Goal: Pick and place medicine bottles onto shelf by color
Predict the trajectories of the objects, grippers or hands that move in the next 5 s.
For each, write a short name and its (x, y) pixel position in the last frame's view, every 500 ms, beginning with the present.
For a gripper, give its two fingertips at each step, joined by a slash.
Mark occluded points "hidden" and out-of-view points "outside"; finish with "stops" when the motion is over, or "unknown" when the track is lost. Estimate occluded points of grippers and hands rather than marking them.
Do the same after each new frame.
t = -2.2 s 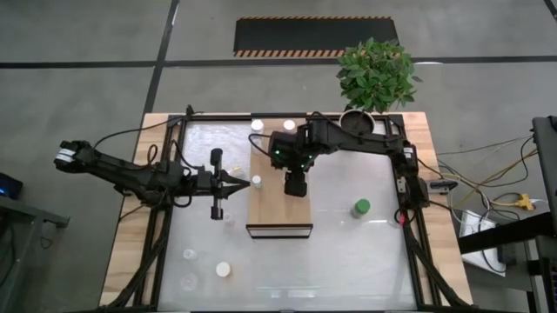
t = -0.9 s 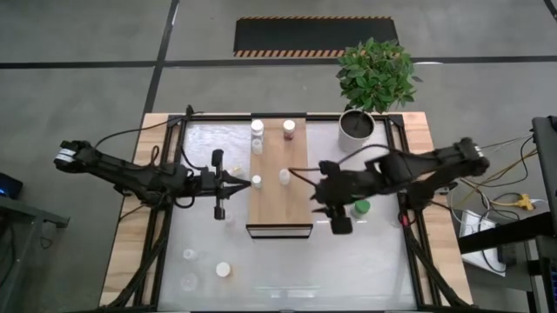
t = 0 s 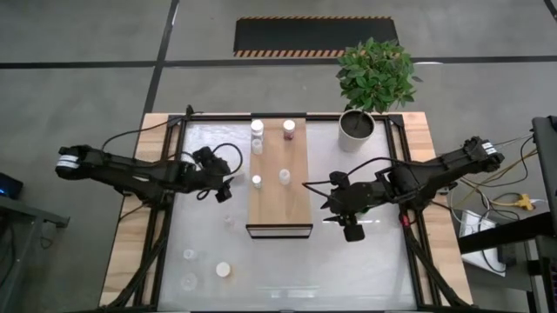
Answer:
white-capped bottle with yellow label: (237, 172) (237, 172) hidden hidden hidden hidden (244, 163) (276, 190) (288, 197) (299, 202) (302, 201)
robot's left gripper: (228, 164)/(234, 177) (230, 164)/(236, 177) (231, 167)/(236, 179) (232, 171)/(234, 178) (228, 167)/(230, 172) (223, 151)/(225, 157) (239, 157)/(241, 165) (275, 193)/(276, 201) (288, 198)/(288, 207) (293, 198)/(295, 206) (295, 199)/(297, 207)
robot's right gripper: (323, 220)/(321, 210) (323, 220)/(320, 210) (323, 220)/(320, 210) (323, 220)/(320, 210) (322, 220)/(320, 210) (320, 219)/(318, 209) (306, 219)/(304, 207) (303, 209)/(302, 195) stops

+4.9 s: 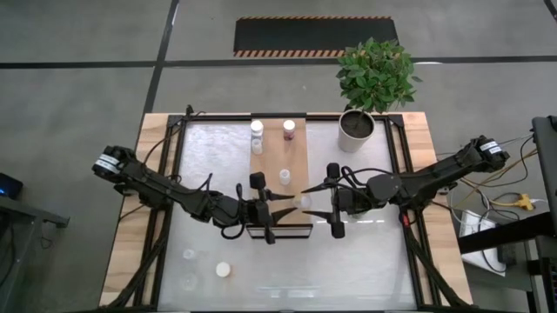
white-capped bottle with yellow label: (302, 201) (303, 201) (310, 202) (327, 198) (332, 195) (332, 195) (332, 197) (318, 197) (296, 195) hidden hidden
robot's left gripper: (295, 199)/(297, 207) (295, 199)/(297, 207) (292, 195)/(294, 205) (296, 196)/(298, 212) (311, 186)/(313, 207) (325, 188)/(326, 210) (325, 194)/(326, 203) (323, 192)/(323, 202) (293, 189)/(294, 197) (271, 200)/(273, 208) (259, 207)/(260, 214)
robot's right gripper: (302, 210)/(301, 193) (302, 207)/(301, 197) (312, 208)/(311, 198) (340, 201)/(339, 191) (340, 201)/(340, 191) (339, 201)/(339, 191) (338, 202)/(338, 192) (336, 207)/(334, 190) (343, 199)/(340, 182) (340, 197)/(339, 181) (338, 196)/(338, 180)

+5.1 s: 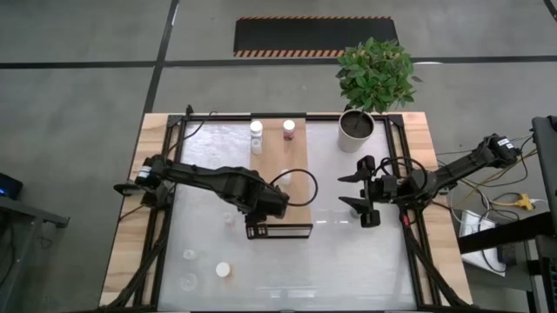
green-capped bottle: (359, 209) (359, 209) (359, 209) (359, 209) (359, 209) (359, 209) (359, 209) (359, 209) (352, 211) (337, 208) (312, 200)
robot's left gripper: (259, 207)/(260, 215) (257, 206)/(258, 218) (256, 205)/(258, 217) (264, 200)/(263, 213) (279, 212)/(275, 225) (275, 205)/(272, 220) (268, 200)/(266, 214) (269, 200)/(267, 214) (268, 200)/(266, 214) (263, 197)/(261, 211) (260, 195)/(258, 209)
robot's right gripper: (338, 196)/(338, 180) (338, 197)/(337, 181) (337, 197)/(336, 182) (330, 207)/(329, 193) (355, 207)/(358, 194) (362, 211)/(364, 197) (361, 214)/(363, 199) (361, 213)/(363, 202) (355, 215)/(356, 204) (341, 212)/(341, 199) (316, 202)/(315, 189)

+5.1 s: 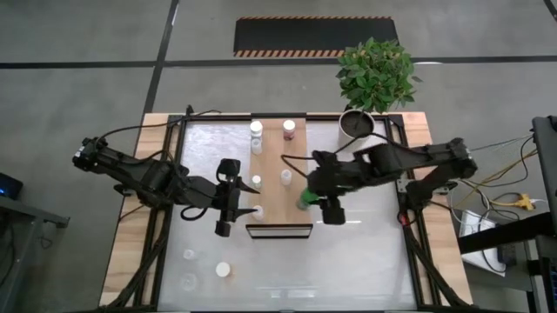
green-capped bottle: (307, 198) (290, 204) stops
robot's left gripper: (260, 195)/(258, 209) (258, 195)/(256, 209) (258, 195)/(256, 209) (258, 195)/(256, 209) (258, 195)/(256, 209) (258, 195)/(256, 210) (230, 202)/(233, 214) (222, 208)/(224, 223) (227, 213)/(228, 227) stops
robot's right gripper: (311, 202)/(310, 189) (294, 206)/(291, 193) (297, 207)/(292, 194) (295, 206)/(291, 194) (291, 207)/(290, 191) (296, 204)/(294, 186) (321, 211)/(318, 195) (329, 217)/(325, 202) stops

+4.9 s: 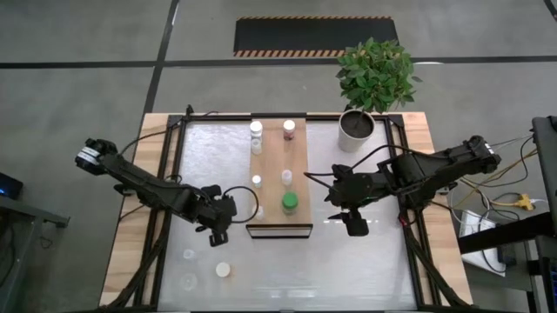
small translucent white bottle: hidden hidden (243, 162) (253, 162) (257, 162) (257, 162) (259, 160) (259, 157) (265, 158) (271, 159) hidden
robot's left gripper: (229, 217)/(230, 224) (229, 188)/(230, 196) (243, 156)/(245, 164) (252, 160)/(253, 167) (257, 158)/(258, 165) (256, 158)/(258, 165) (258, 157)/(260, 165) (258, 151)/(260, 163) (258, 150)/(260, 162) (268, 148)/(274, 158) (268, 150)/(276, 158)

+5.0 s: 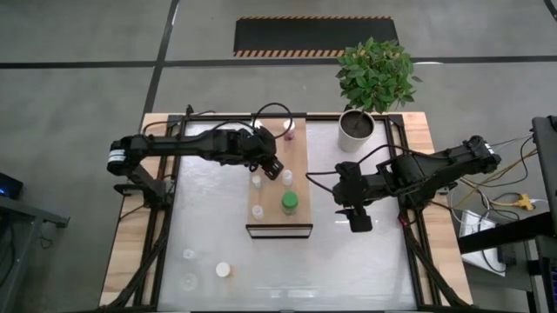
small translucent white bottle: hidden hidden hidden hidden (282, 156) (288, 175) (291, 181) (292, 181) (296, 179) (288, 156) hidden
robot's left gripper: (268, 150)/(276, 158) (267, 153)/(275, 160) (265, 156)/(273, 164) (267, 160)/(272, 165) (274, 152)/(277, 159) (286, 175)/(288, 183) (290, 178)/(291, 186) (290, 177)/(292, 186) (283, 173)/(285, 188) (263, 165)/(266, 179) (252, 164)/(255, 178)
robot's right gripper: (336, 212)/(333, 197) (337, 212)/(334, 197) (337, 212)/(334, 197) (337, 212)/(334, 197) (330, 206)/(328, 191) (301, 197)/(301, 179) (297, 190)/(298, 173) (296, 187)/(297, 176) (298, 185)/(298, 176) (288, 154)/(291, 146) (284, 146)/(287, 140)

